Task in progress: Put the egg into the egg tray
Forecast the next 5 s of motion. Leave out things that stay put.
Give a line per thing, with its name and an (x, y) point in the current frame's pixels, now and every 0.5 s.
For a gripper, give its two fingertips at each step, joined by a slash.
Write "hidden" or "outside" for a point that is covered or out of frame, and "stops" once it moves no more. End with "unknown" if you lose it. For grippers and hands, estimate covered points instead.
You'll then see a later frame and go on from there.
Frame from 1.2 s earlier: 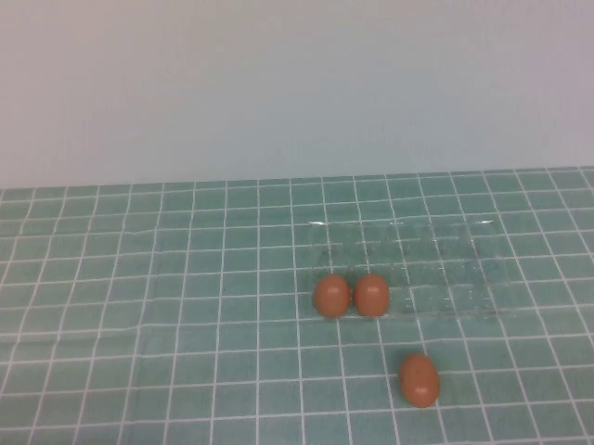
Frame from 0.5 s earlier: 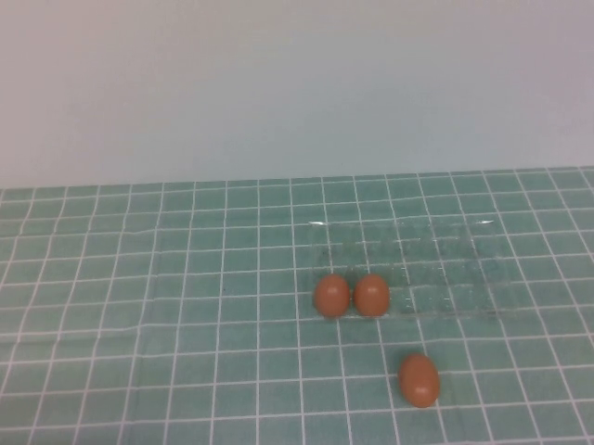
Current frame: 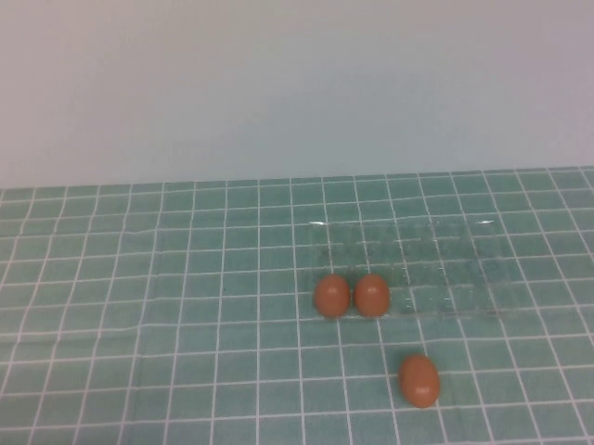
brown egg: (419, 380) (419, 380) (419, 380) (419, 380) (419, 380) (419, 379) (414, 338) (407, 280) (433, 212) (426, 240) (419, 284)
robot's right gripper: outside outside (572, 336)/(572, 336) (488, 354)/(495, 353) (409, 354)/(451, 350) (398, 381)/(439, 377) (390, 364)/(421, 357) (386, 206)/(420, 197) (412, 197)/(442, 179) (406, 240)/(434, 223) (400, 288)/(425, 273)

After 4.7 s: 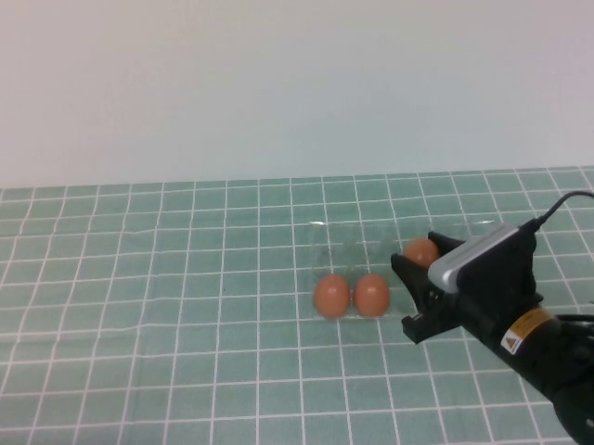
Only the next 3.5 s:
brown egg: (421, 259) (418, 293) (418, 296) stops
clear plastic egg tray: (408, 268) (413, 271) (419, 273) stops
robot's right gripper: (401, 261)/(428, 245) (399, 295)/(425, 280) (398, 296)/(428, 279) (414, 255)/(440, 238) (548, 229)/(549, 228) outside outside outside

